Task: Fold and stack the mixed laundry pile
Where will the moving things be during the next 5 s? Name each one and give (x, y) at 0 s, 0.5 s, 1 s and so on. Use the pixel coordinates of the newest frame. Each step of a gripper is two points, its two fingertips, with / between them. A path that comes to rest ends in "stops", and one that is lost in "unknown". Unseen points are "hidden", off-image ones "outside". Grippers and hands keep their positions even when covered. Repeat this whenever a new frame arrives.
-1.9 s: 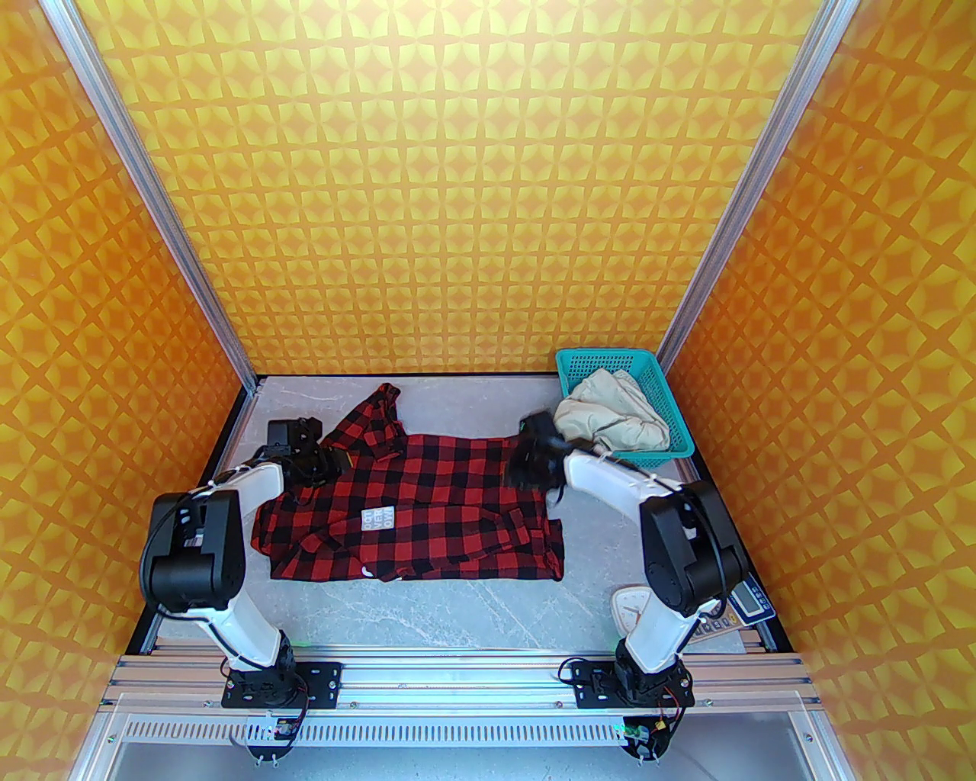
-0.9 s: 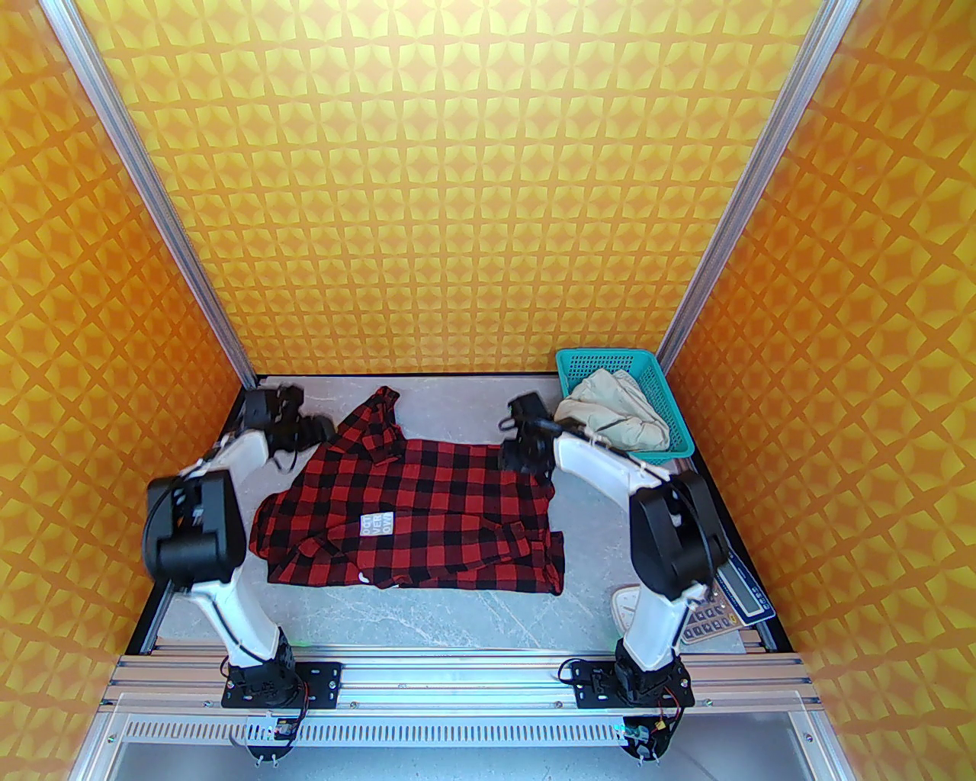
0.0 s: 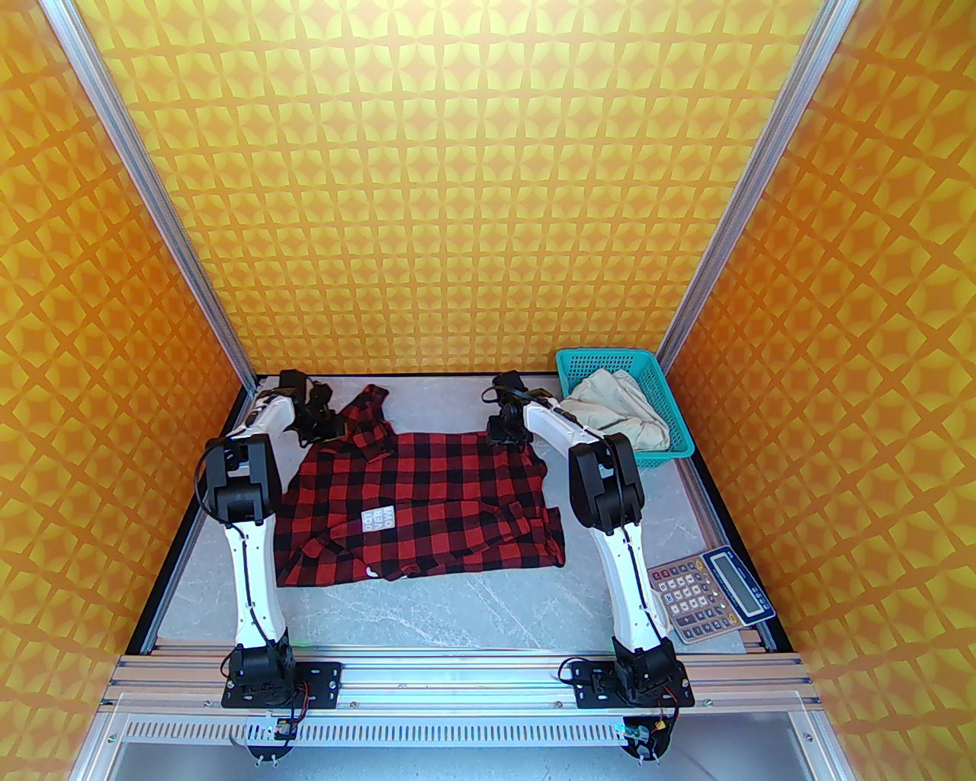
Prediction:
left gripper: (346, 426)/(342, 436) (337, 416)/(334, 427) (337, 413)/(334, 426) (340, 413)/(337, 424) (345, 410)/(343, 416) (330, 404)/(329, 410) (320, 410)/(318, 416) (317, 415)/(315, 421) (313, 427)/(310, 435) (307, 451)/(302, 461) (314, 458)/(308, 472)
right gripper: (488, 436)/(499, 444) (494, 429)/(505, 436) (493, 424)/(503, 432) (497, 423)/(506, 429) (497, 423)/(505, 429) (503, 421)/(509, 426) (507, 423)/(513, 428) (510, 428)/(516, 432) (512, 441)/(519, 447) (511, 469)/(522, 477) (501, 475)/(513, 487)

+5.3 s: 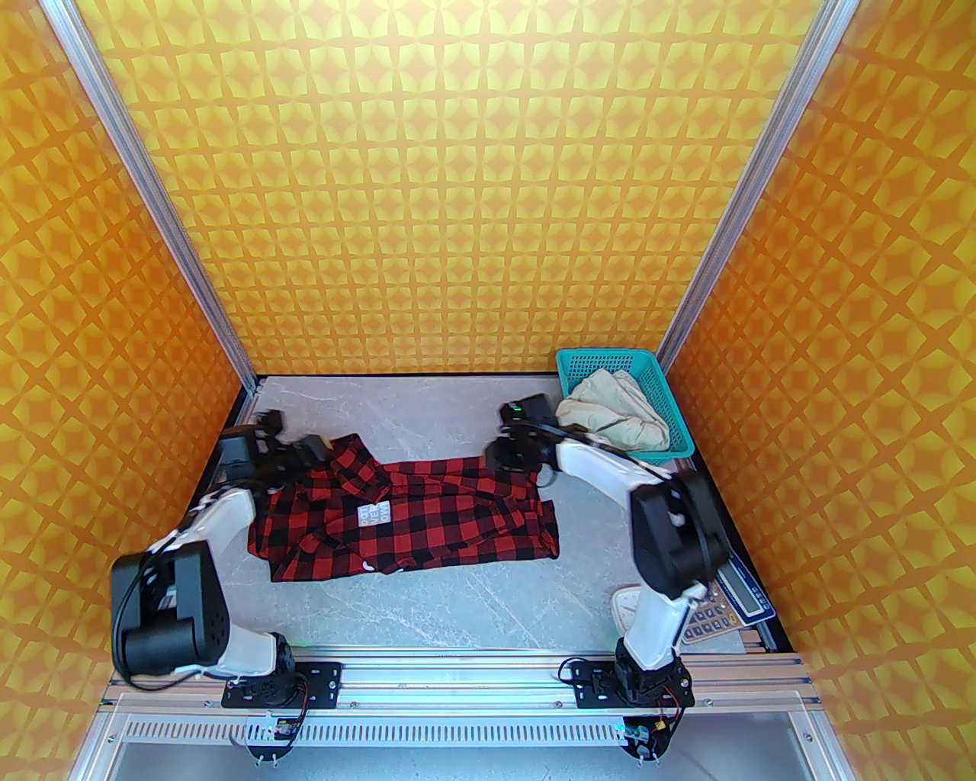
left gripper: (331, 447)/(323, 464) (325, 453)/(316, 468) (321, 457)/(313, 470) (316, 460)/(309, 472) (309, 462)/(303, 472) (305, 459)/(299, 470) (304, 456)/(298, 468) (305, 456)/(299, 469) (307, 458)/(301, 471) (318, 461)/(310, 474) (322, 462)/(314, 476)
right gripper: (486, 459)/(499, 473) (383, 479)/(393, 494) (376, 479)/(384, 491) (373, 476)/(378, 486) (376, 471)/(380, 477) (400, 476)/(405, 482) (470, 512)/(476, 517) (489, 527)/(495, 532) (495, 516)/(501, 520) (499, 500)/(505, 506) (498, 490)/(504, 496)

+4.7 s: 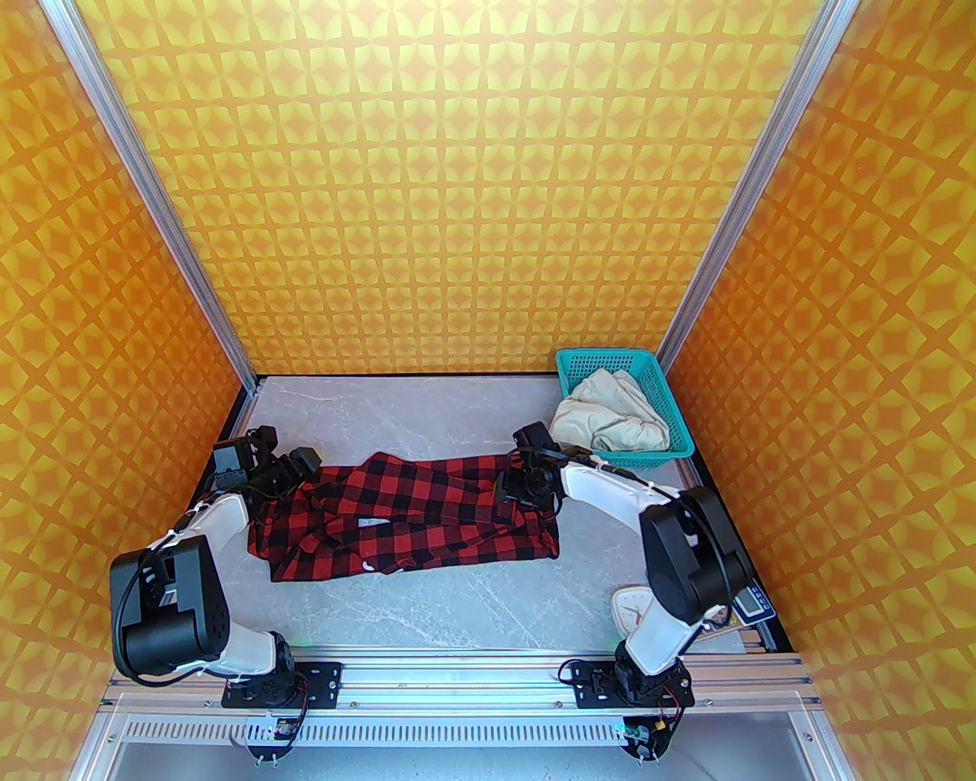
left gripper: (322, 462)/(314, 476) (322, 462)/(314, 476) (326, 463)/(319, 478) (333, 465)/(325, 480) (335, 463)/(325, 479) (333, 460)/(324, 476) (336, 460)/(328, 476) (370, 464)/(362, 478) (392, 464)/(385, 478) (402, 463)/(396, 476) (407, 462)/(401, 474)
right gripper: (500, 494)/(506, 500) (497, 487)/(503, 493) (497, 480)/(504, 485) (494, 479)/(500, 484) (500, 482)/(506, 488) (501, 500)/(507, 506) (499, 525)/(506, 531) (491, 545)/(497, 551) (491, 533)/(497, 539) (499, 501)/(505, 507) (505, 476)/(512, 483)

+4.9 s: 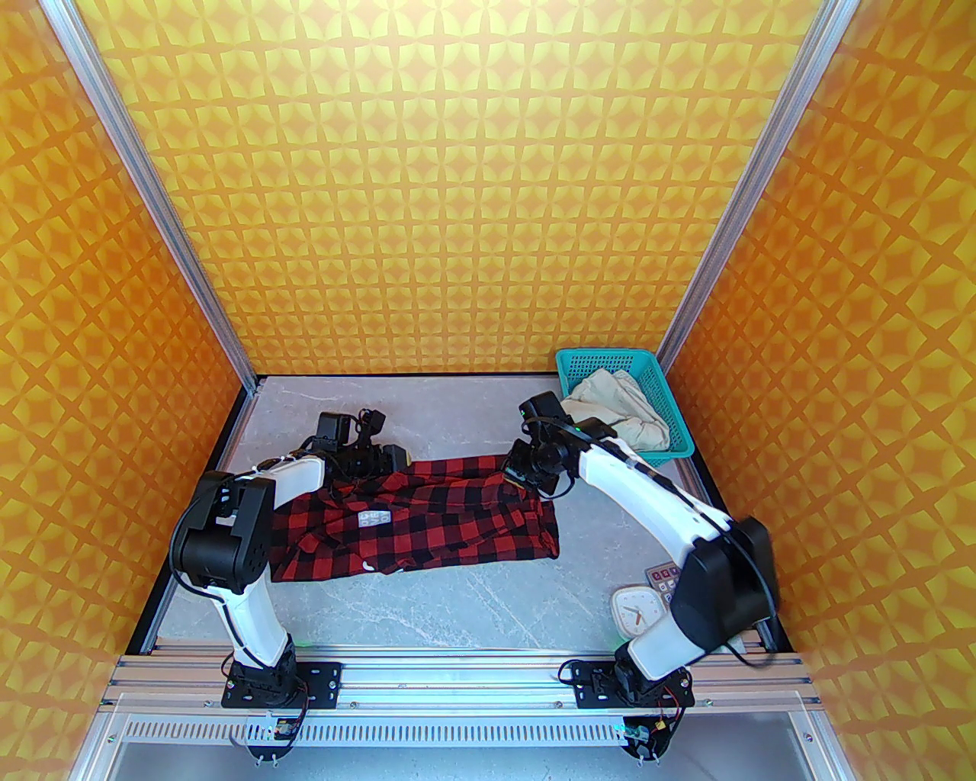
left gripper: (410, 462)/(404, 474) (393, 461)/(388, 474) (379, 463)/(375, 477) (378, 481)/(372, 495) (378, 481)/(372, 495) (380, 474)/(374, 487) (379, 465)/(373, 478) (374, 458)/(369, 471) (380, 466)/(375, 479) (386, 478)/(381, 490) (379, 467)/(373, 480)
right gripper: (505, 476)/(511, 482) (506, 475)/(515, 485) (506, 483)/(518, 494) (500, 517)/(515, 525) (498, 511)/(512, 519) (493, 496)/(506, 506) (494, 477)/(505, 486) (499, 472)/(509, 482) (488, 469)/(499, 478) (484, 468)/(496, 474) (493, 465)/(503, 470)

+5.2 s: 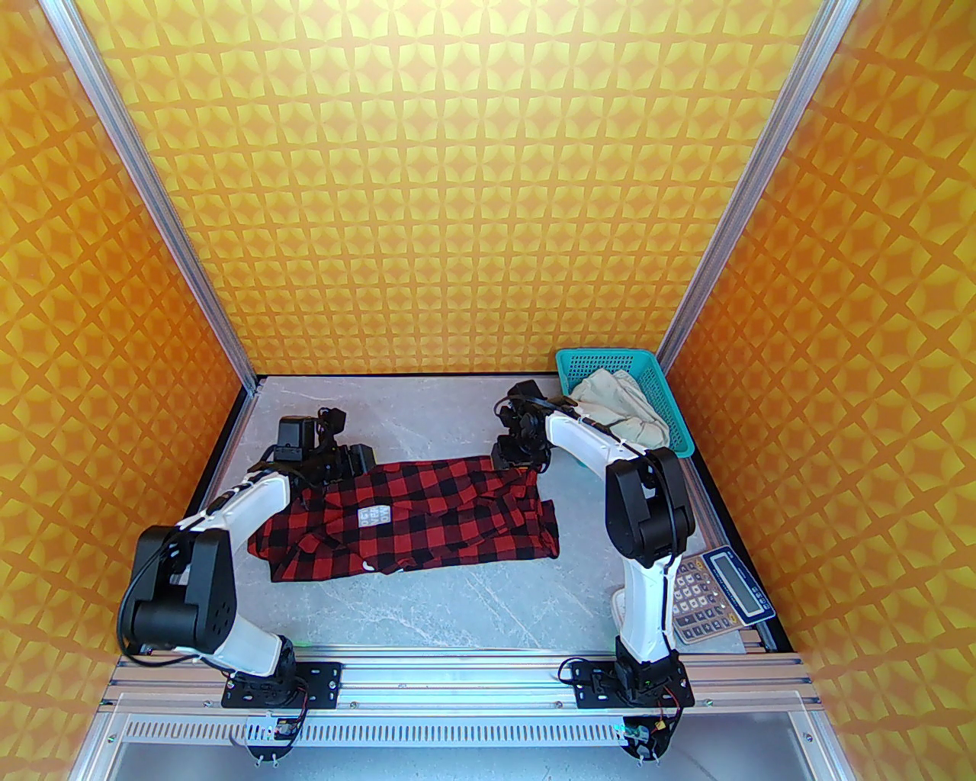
red and black plaid shirt: (401, 517) (401, 517) (401, 517) (402, 517) (404, 516) (404, 516) (418, 493) (428, 489) (421, 503) stops
left gripper: (375, 459)/(369, 473) (375, 470)/(369, 484) (375, 471)/(369, 485) (374, 473)/(368, 486) (364, 490)/(358, 503) (345, 528)/(337, 538) (345, 472)/(339, 481) (375, 412)/(369, 422) (411, 401)/(405, 411) (421, 399)/(415, 412) (415, 405)/(408, 422)
right gripper: (494, 464)/(503, 470) (497, 470)/(506, 474) (506, 462)/(514, 467) (512, 473)/(521, 477) (511, 468)/(520, 474) (506, 451)/(517, 462) (492, 479)/(502, 487) (483, 532)/(492, 540) (455, 570)/(464, 578) (455, 557)/(465, 568) (464, 549)/(480, 566)

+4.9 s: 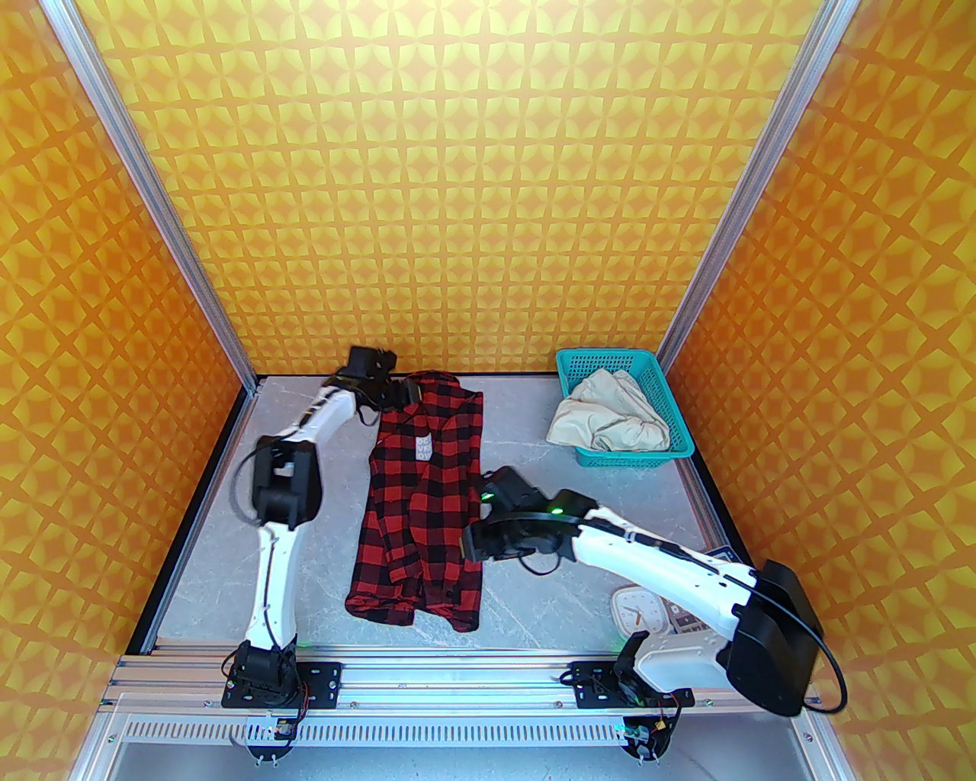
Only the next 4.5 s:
red and black plaid shirt: (421, 508) (421, 508) (421, 508) (422, 508) (425, 506) (429, 470) (427, 457) (426, 444) stops
left gripper: (421, 390)/(415, 407) (389, 461)/(383, 482) (372, 534)/(363, 558) (380, 577)/(366, 598) (381, 580)/(378, 589) (396, 519)/(393, 528) (394, 473)/(390, 481) (391, 427)/(387, 435) (394, 420)/(386, 433) (394, 403)/(380, 424)
right gripper: (464, 542)/(476, 560) (465, 578)/(497, 592) (454, 590)/(486, 604) (456, 598)/(482, 610) (465, 601)/(471, 609) (462, 540)/(468, 549) (463, 487)/(469, 496) (463, 433)/(470, 442) (461, 427)/(477, 441) (463, 413)/(485, 430)

